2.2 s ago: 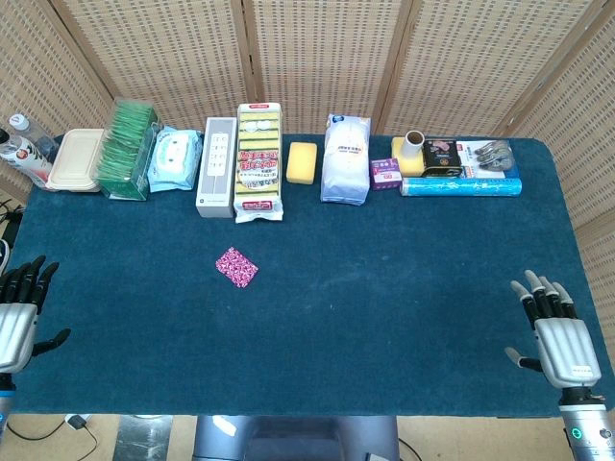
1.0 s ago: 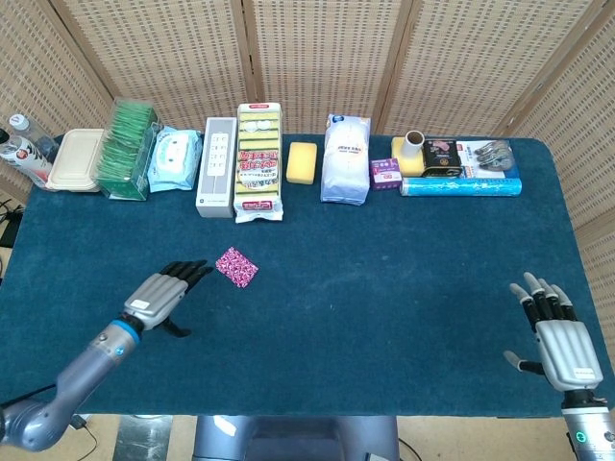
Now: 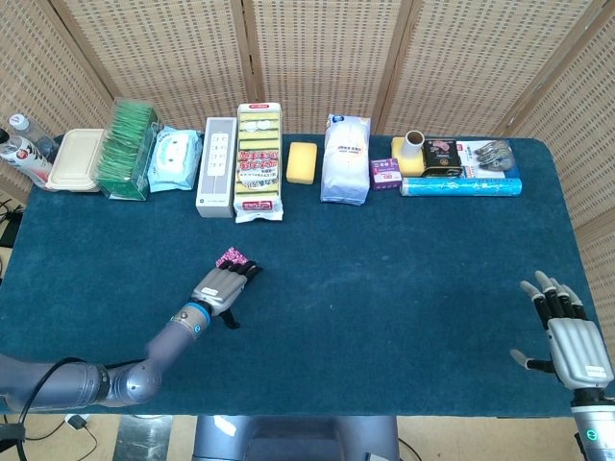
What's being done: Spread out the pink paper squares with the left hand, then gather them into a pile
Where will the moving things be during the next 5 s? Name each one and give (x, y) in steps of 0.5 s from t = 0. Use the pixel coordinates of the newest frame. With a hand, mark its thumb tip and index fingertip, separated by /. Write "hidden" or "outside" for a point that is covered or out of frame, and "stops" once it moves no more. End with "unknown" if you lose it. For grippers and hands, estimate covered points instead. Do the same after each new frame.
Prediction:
pink patterned paper square: (236, 267) (236, 272) (233, 288) (227, 307) (219, 321) stops
pink patterned paper square: (236, 267) (236, 269) (235, 271) (235, 271) (235, 271) (235, 271) (235, 271) (237, 272) (244, 279) (256, 291) (268, 304)
left robot hand: (238, 327)/(260, 269) (236, 334)/(260, 276) (228, 353)/(257, 296) (216, 370)/(250, 312) (213, 371)/(248, 311) (234, 337)/(262, 278) (231, 326)/(253, 268) (230, 328)/(251, 271) (237, 339)/(261, 282) (249, 353)/(277, 296) (263, 369)/(298, 313)

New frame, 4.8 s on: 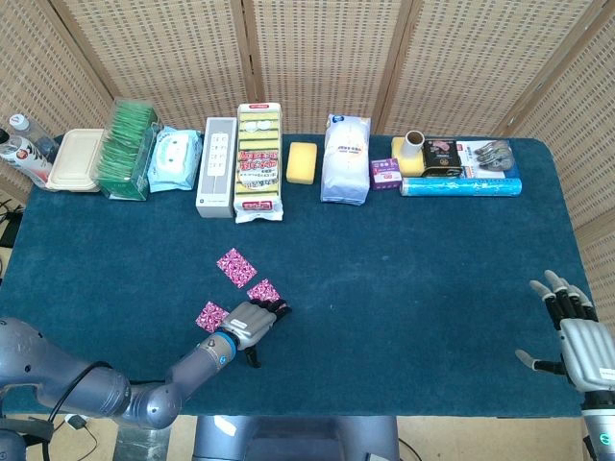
pink patterned paper square: (218, 322) (218, 322) (218, 322) (218, 322) (218, 322) (218, 322) (217, 324) (222, 324) (239, 317) (258, 310) (269, 307)
left robot hand: (259, 366)/(291, 309) (267, 374)/(307, 318) (222, 341)/(252, 291) (200, 337)/(225, 296) (204, 338)/(227, 298) (205, 336)/(227, 297) (203, 337)/(224, 301) (209, 333)/(229, 300) (226, 322)/(249, 296) (247, 314)/(273, 291) (257, 309)/(284, 290)

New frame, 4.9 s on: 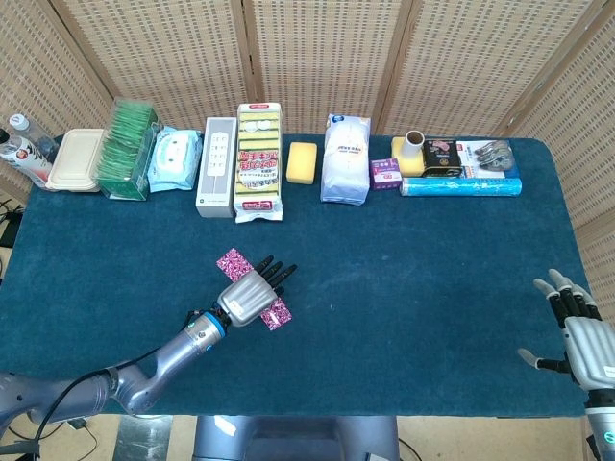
pink patterned paper square: (236, 267) (236, 267) (236, 267) (236, 267) (236, 267) (236, 267) (236, 269) (239, 272) (254, 288) (268, 302) (273, 308)
left robot hand: (257, 309)/(283, 290) (258, 308)/(285, 288) (253, 304)/(283, 279) (225, 283)/(253, 255) (222, 279)/(251, 250) (225, 279)/(253, 251) (225, 280)/(253, 255) (228, 283)/(256, 258) (243, 299)/(274, 274) (258, 312)/(288, 288) (264, 317)/(293, 294)

